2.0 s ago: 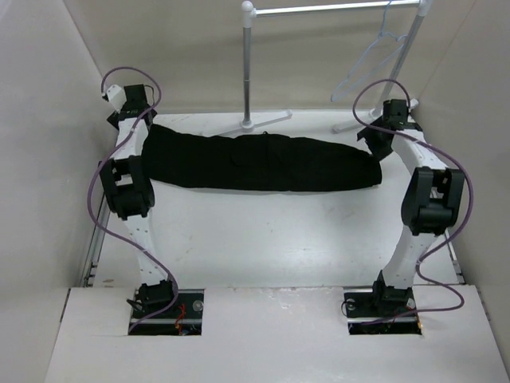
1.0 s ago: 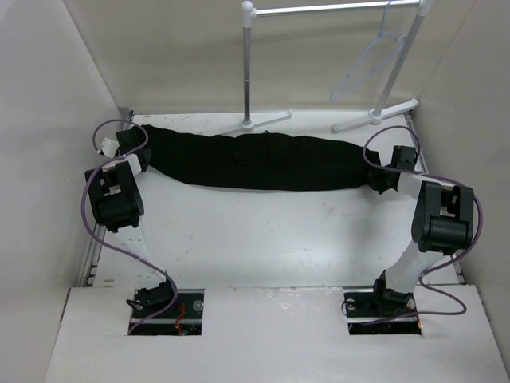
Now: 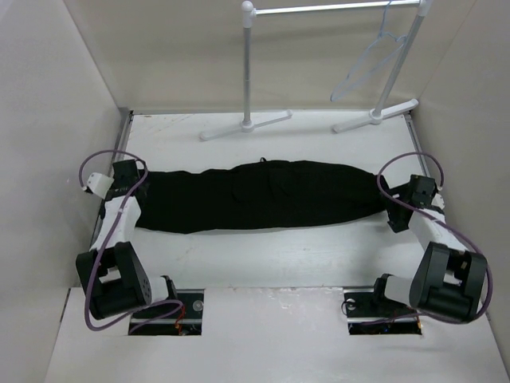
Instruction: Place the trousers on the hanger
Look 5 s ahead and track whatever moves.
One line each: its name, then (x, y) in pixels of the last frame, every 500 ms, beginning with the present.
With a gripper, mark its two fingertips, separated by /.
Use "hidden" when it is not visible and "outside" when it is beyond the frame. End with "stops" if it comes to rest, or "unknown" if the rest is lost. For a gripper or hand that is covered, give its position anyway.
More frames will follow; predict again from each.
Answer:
black trousers: (255, 196) (245, 195) (291, 194) (296, 190) (251, 198) (241, 199) (240, 200) (231, 201) stops
robot's left gripper: (128, 215)/(138, 192) (147, 196)/(161, 176) (182, 175)/(201, 159) (174, 165)/(193, 146) (123, 186)/(135, 160) (187, 176)/(203, 161) (187, 189)/(201, 175) (181, 173)/(196, 159) (207, 180)/(213, 174) (210, 176)/(216, 172) (227, 183)/(233, 181)
robot's right gripper: (381, 199)/(389, 220) (379, 193)/(379, 194) (426, 152)/(426, 152) (353, 118)/(354, 118) (183, 182)/(203, 182) (280, 150)/(281, 150) (298, 208)/(304, 211) (294, 189)/(295, 189) (277, 219)/(278, 220) (300, 132)/(301, 133) (348, 67)/(358, 76)

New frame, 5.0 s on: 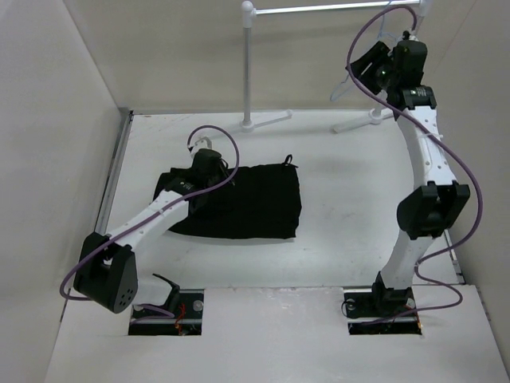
light blue wire hanger: (373, 57) (368, 53) (363, 62) (344, 112) (328, 170) (336, 185) (316, 200) (304, 201) (298, 201) (298, 201) (282, 198)
robot's left gripper: (227, 183)/(233, 181) (228, 186)/(234, 183) (228, 176)/(242, 170) (251, 133)/(266, 127) (315, 160)/(333, 161) (335, 172)/(338, 173) (314, 187)/(316, 187) (294, 186)/(295, 186) (292, 191)/(293, 191) (287, 194)/(289, 193) (275, 191)/(276, 190)
robot's right gripper: (348, 67)/(358, 76) (341, 72)/(341, 72) (343, 62)/(343, 62) (317, 133)/(317, 133) (314, 195)/(314, 195) (319, 208)/(319, 208) (341, 212)/(345, 214) (310, 197)/(314, 199) (296, 191)/(302, 195) (289, 198)/(295, 202) (302, 184)/(302, 184)

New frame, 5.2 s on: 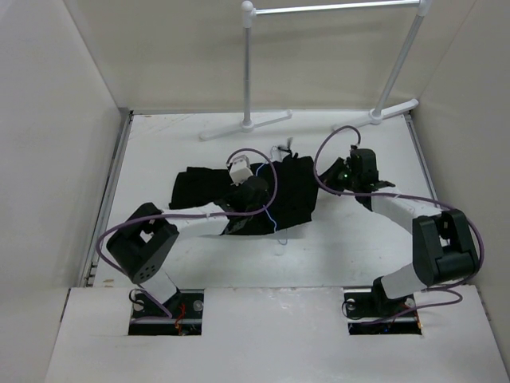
black trousers: (247, 198) (259, 195) (258, 192) (269, 169) (284, 175) (296, 184) (290, 176) (317, 126) (330, 91) (338, 99) (336, 98)
light blue wire hanger: (272, 195) (254, 198) (252, 182) (258, 144) (278, 142) (292, 147) (296, 148) (322, 88) (338, 49) (342, 54) (340, 59)
robot's left gripper: (260, 189)/(261, 188) (242, 189)/(243, 189) (250, 174)/(252, 174) (265, 123)/(267, 123) (295, 122)/(297, 122) (300, 129)/(303, 130) (267, 117)/(302, 113) (191, 123)/(222, 109) (172, 177)/(200, 162) (177, 183)/(203, 168) (178, 183)/(204, 167)
robot's right gripper: (313, 181)/(313, 181) (325, 181)/(325, 181) (326, 184)/(327, 185) (330, 163)/(340, 167) (280, 167)/(288, 163) (267, 170)/(268, 170) (279, 168)/(279, 168) (302, 92)/(302, 92) (313, 58)/(313, 58) (319, 67)/(319, 67) (320, 69)/(332, 74)

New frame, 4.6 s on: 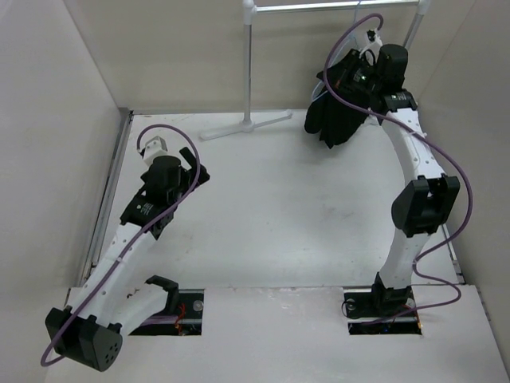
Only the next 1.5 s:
robot's left gripper: (177, 183)/(204, 167) (178, 183)/(204, 167) (204, 185)/(232, 174) (231, 201)/(260, 195)
robot's right gripper: (318, 75)/(319, 75) (322, 64)/(337, 71) (349, 107)/(366, 119) (346, 195)/(367, 210)

